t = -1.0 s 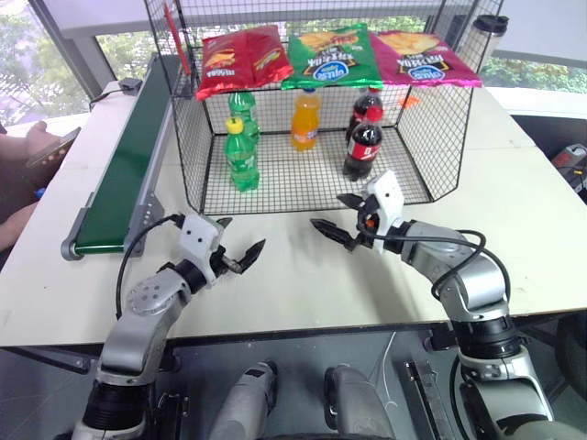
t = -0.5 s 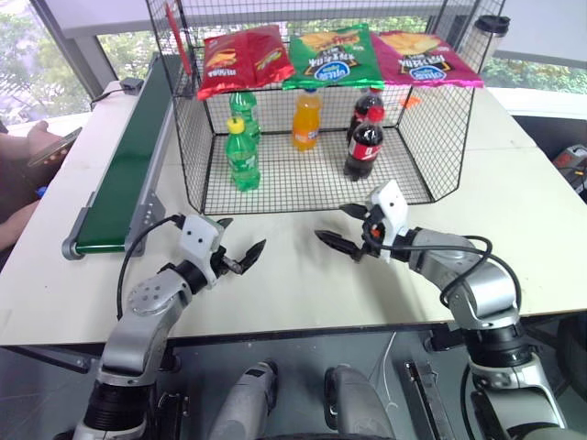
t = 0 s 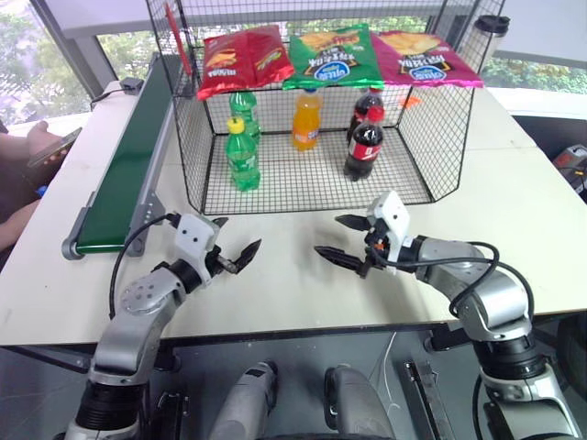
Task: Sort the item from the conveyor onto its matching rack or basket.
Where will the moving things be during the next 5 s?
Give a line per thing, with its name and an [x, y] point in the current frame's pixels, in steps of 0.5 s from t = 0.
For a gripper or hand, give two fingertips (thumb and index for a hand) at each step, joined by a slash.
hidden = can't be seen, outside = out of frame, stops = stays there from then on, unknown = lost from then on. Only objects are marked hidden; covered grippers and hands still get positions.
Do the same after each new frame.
orange soda bottle with blue cap: [53, 209] [59, 144] [78, 52] [104, 63] [131, 75] [128, 95] [112, 123] [93, 159] [79, 193] [111, 189] [225, 179]
left gripper: [228, 217]/[261, 239] [226, 216]/[260, 238] [208, 209]/[243, 230] [169, 199]/[209, 215] [131, 188]/[175, 200] [92, 212]/[138, 215] [78, 214]/[125, 214] [74, 211]/[122, 211] [73, 207]/[122, 206] [109, 198]/[154, 203] [219, 191]/[256, 209]
right gripper: [314, 247]/[334, 218] [312, 251]/[332, 220] [309, 254]/[328, 221] [301, 259]/[317, 221] [294, 264]/[306, 221] [289, 264]/[300, 219] [288, 263]/[299, 218] [288, 263]/[300, 219] [289, 265]/[301, 221] [290, 260]/[302, 217] [284, 241]/[300, 200]
hand on the right: [45, 122]/[68, 148] [45, 123]/[65, 149] [43, 126]/[61, 151] [37, 132]/[53, 156] [31, 138]/[46, 160] outside outside outside outside outside outside

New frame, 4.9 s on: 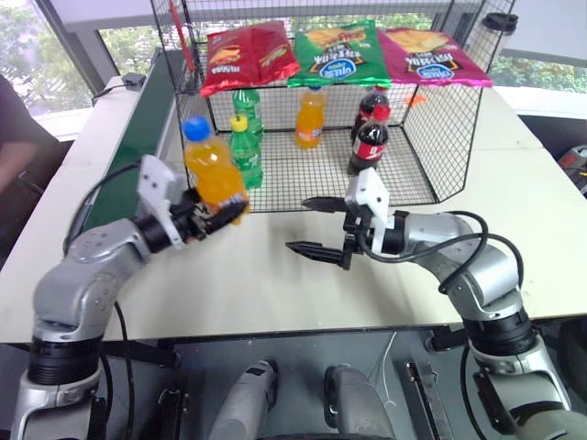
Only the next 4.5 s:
orange soda bottle with blue cap: [216, 173] [264, 203] [286, 214] [288, 211] [296, 194] [312, 163] [309, 153] [304, 152] [305, 157] [304, 158]
left gripper: [209, 186]/[248, 203] [256, 209]/[288, 235] [278, 216]/[307, 248] [279, 212]/[310, 248] [262, 207]/[291, 242] [237, 193]/[268, 220] [231, 193]/[268, 215] [231, 198]/[268, 217] [232, 197]/[269, 216] [234, 202]/[271, 221]
right gripper: [285, 244]/[301, 203] [278, 230]/[297, 189] [273, 221]/[295, 182] [273, 217]/[295, 182] [279, 195]/[304, 167] [296, 157]/[323, 140] [294, 145]/[322, 133] [291, 140]/[319, 129] [295, 133]/[327, 122] [310, 175]/[343, 158]

